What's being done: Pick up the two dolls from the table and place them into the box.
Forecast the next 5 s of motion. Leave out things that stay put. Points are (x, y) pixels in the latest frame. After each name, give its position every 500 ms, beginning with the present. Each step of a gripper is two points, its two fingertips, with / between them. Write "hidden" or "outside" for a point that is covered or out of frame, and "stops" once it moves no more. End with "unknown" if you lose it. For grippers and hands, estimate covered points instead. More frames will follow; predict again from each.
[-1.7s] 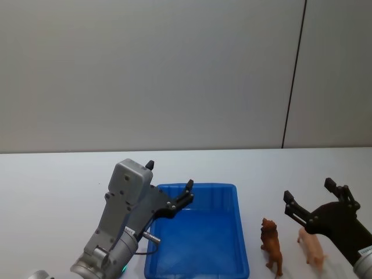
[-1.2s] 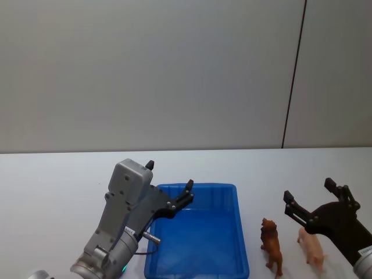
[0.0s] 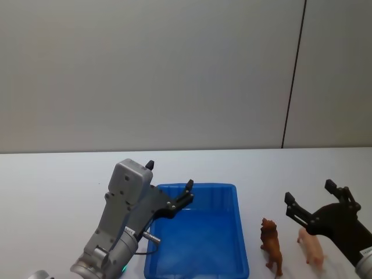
pink toy pig: (311, 247) (311, 247) (311, 247) (311, 247) (310, 245) (306, 230) (283, 208) (240, 207) (181, 246) (181, 251) (181, 251)
right gripper: (288, 195)/(328, 181) (293, 217)/(333, 206) (299, 239)/(337, 230) (301, 256)/(335, 249) (304, 256)/(325, 251) (301, 240)/(318, 236) (279, 219)/(296, 213) (245, 208)/(264, 200) (213, 217)/(237, 203) (224, 219)/(256, 200) (248, 224)/(283, 209)

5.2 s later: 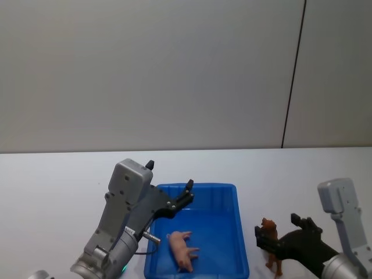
brown toy lion: (271, 246) (271, 246) (270, 245) (267, 237) (245, 235) (223, 232) (208, 232) (202, 232) stops
left gripper: (152, 162)/(191, 181) (152, 162)/(191, 181) (152, 162)/(191, 181) (152, 162)/(191, 181) (152, 162)/(191, 181) (152, 162)/(191, 181) (152, 162)/(191, 181) (152, 162)/(191, 181) (147, 164)/(186, 183) (127, 175)/(167, 193) (102, 204)/(144, 218)
right gripper: (257, 228)/(294, 216) (262, 238)/(297, 229) (256, 238)/(281, 232) (255, 230)/(274, 226) (235, 218)/(256, 211) (214, 205)/(238, 196) (206, 204)/(235, 191) (219, 209)/(252, 193) (243, 213)/(277, 196) (252, 214)/(287, 198) (254, 215)/(290, 198)

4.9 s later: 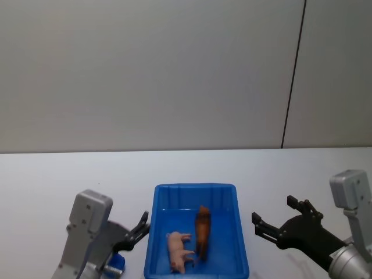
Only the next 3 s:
blue toy figure: (112, 263) (112, 263) (112, 263) (112, 263) (125, 233) (145, 214) (185, 236)
left gripper: (105, 198)/(146, 213) (91, 228)/(134, 238) (89, 246)/(131, 256) (102, 251)/(130, 258) (119, 220)/(142, 227) (141, 191)/(161, 199) (177, 176)/(203, 191)

